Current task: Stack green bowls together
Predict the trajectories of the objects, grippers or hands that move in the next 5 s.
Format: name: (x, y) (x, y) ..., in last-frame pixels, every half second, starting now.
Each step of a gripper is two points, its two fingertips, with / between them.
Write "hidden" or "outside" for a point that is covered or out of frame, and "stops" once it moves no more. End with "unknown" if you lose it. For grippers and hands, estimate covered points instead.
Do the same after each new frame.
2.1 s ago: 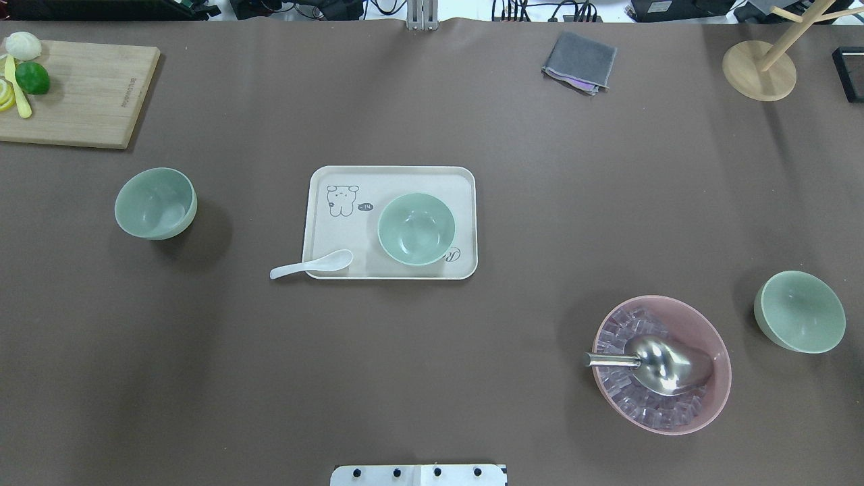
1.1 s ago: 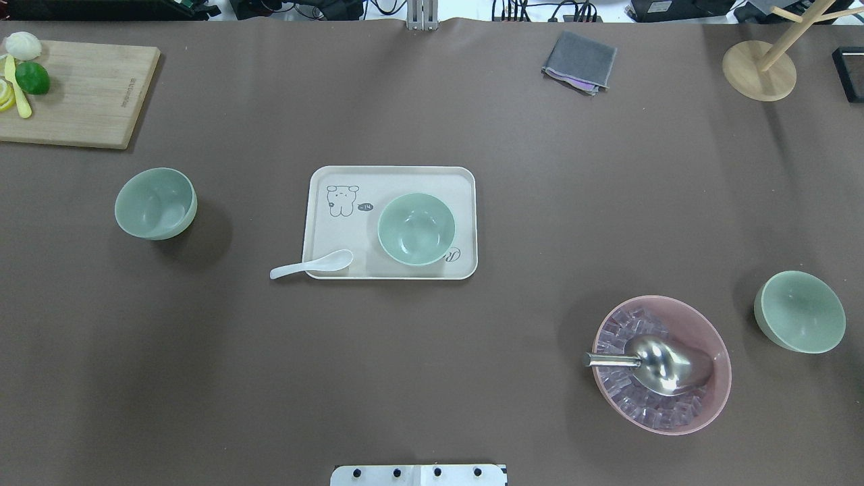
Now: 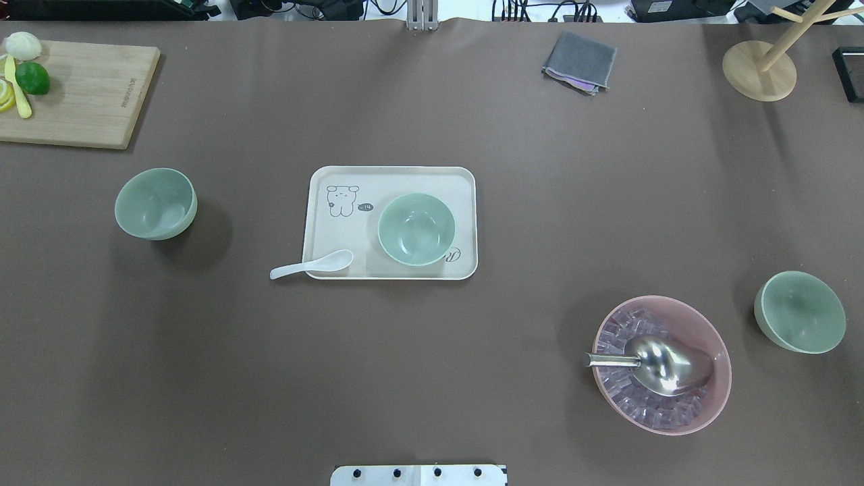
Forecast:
light green bowl: (155, 204) (155, 204) (155, 204) (155, 204) (155, 204) (155, 204) (155, 204) (159, 202) (178, 189) (231, 169) (321, 182)
robot's left gripper: outside outside outside/(1, 111) (29, 138)/(76, 143) (74, 164)/(118, 169) (103, 188)/(138, 194) (110, 195)/(139, 200) (123, 196)/(135, 198) (142, 185)/(143, 186) (195, 162)/(197, 162) (288, 184)/(291, 183)
robot's right gripper: outside (804, 147)/(854, 136) (778, 166)/(830, 161) (807, 194)/(861, 192) (819, 205)/outside stops

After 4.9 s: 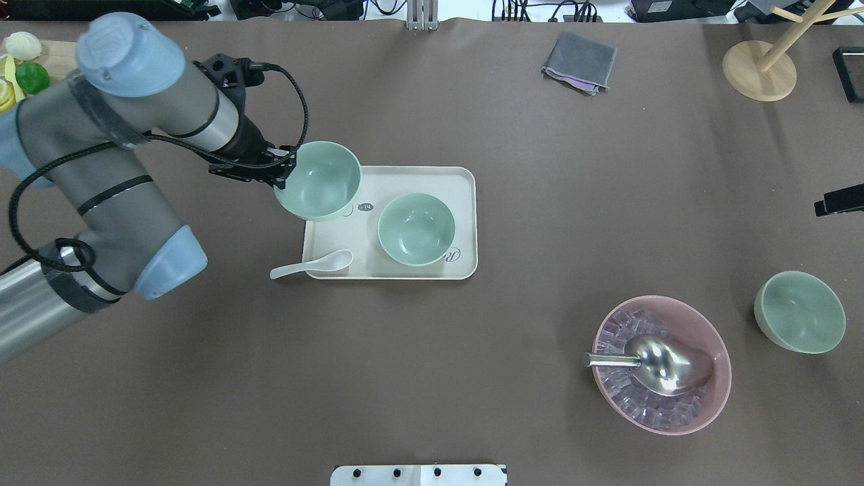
light green bowl: (317, 181) (351, 193) (384, 205) (418, 217) (420, 221) stops
robot's left gripper: (279, 182)/(281, 182) (349, 201)/(352, 201) (383, 219)/(385, 218) (382, 222)/(384, 221) (380, 226)/(382, 225) (379, 227)/(381, 227) (380, 228)/(382, 228) (381, 228)/(383, 227) (381, 228)/(383, 228) (382, 227)/(388, 226) (369, 225)/(403, 221)

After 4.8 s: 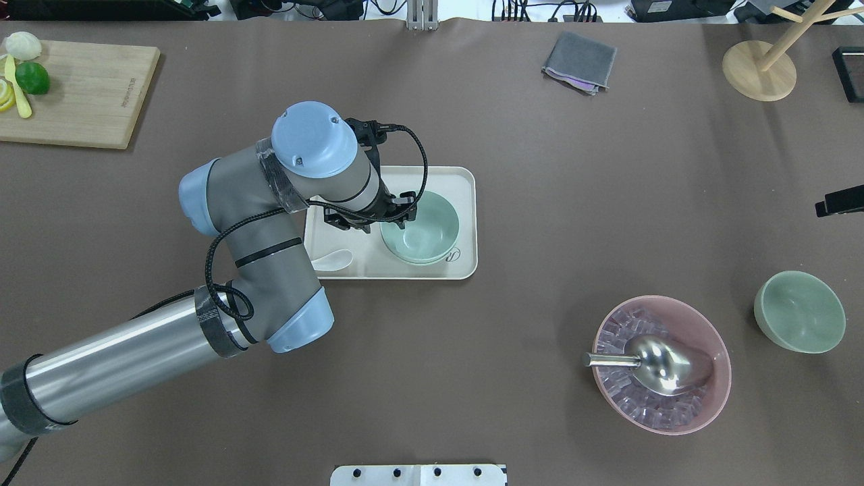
robot's left gripper: (371, 226)/(400, 223) (347, 219)/(397, 212) (241, 190)/(296, 192) (48, 126)/(106, 144) outside outside outside outside outside stops
robot's right gripper: (822, 209)/outside (822, 209)/outside (824, 213)/outside (837, 229)/outside (860, 263)/outside (839, 283)/outside (819, 297)/(862, 295) (819, 308)/(851, 306) (824, 315)/(851, 312) (830, 315)/(850, 313) (832, 314)/(850, 312)

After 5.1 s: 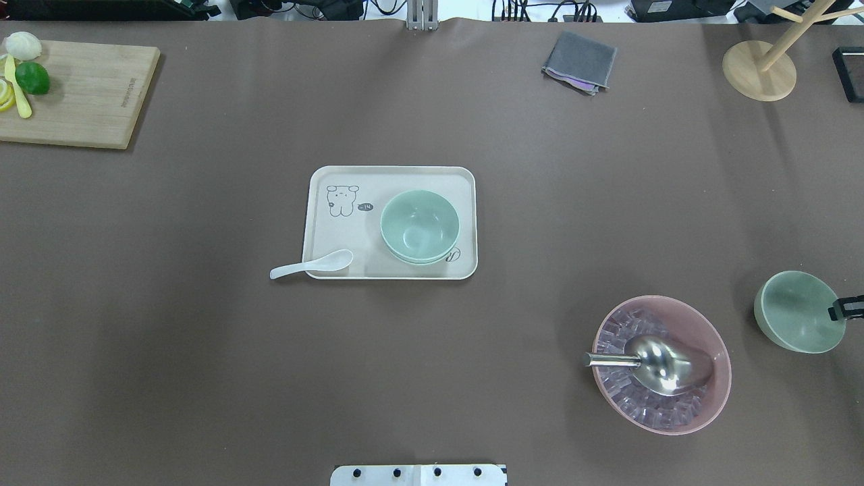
light green bowl: (799, 312) (785, 275) (772, 238) (674, 207) (547, 179) (455, 181) (420, 204) (420, 208) (420, 213) stops
robot's right gripper: (832, 314)/(849, 312) (836, 310)/(838, 310) (822, 257)/(824, 257) (750, 151)/(753, 152) (592, 152)/(595, 153) (494, 192)/(496, 193) (452, 211)/(455, 212) (453, 212)/(455, 213) (463, 216)/(465, 216) (461, 221)/(463, 221) (462, 226)/(465, 226)

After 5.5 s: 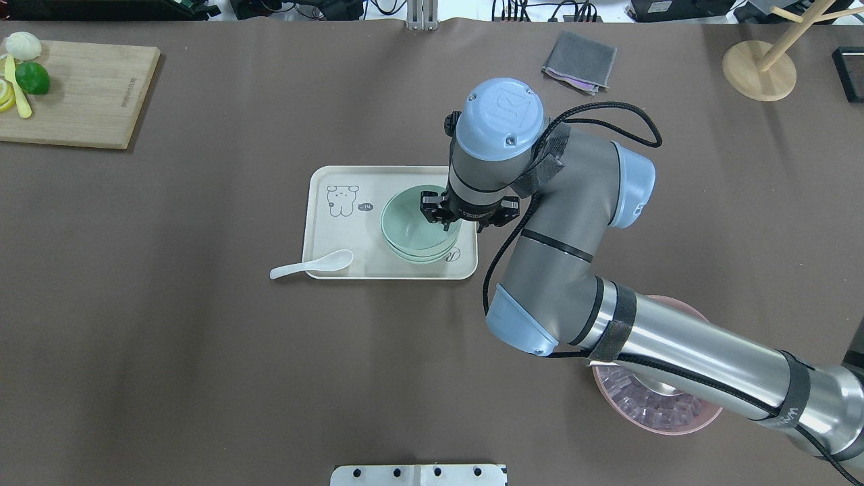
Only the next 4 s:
robot's right gripper: (449, 224)/(476, 226) (437, 207)/(491, 210) (477, 182)/(530, 183) (570, 148)/(623, 142) (734, 141)/(787, 127) outside outside outside outside

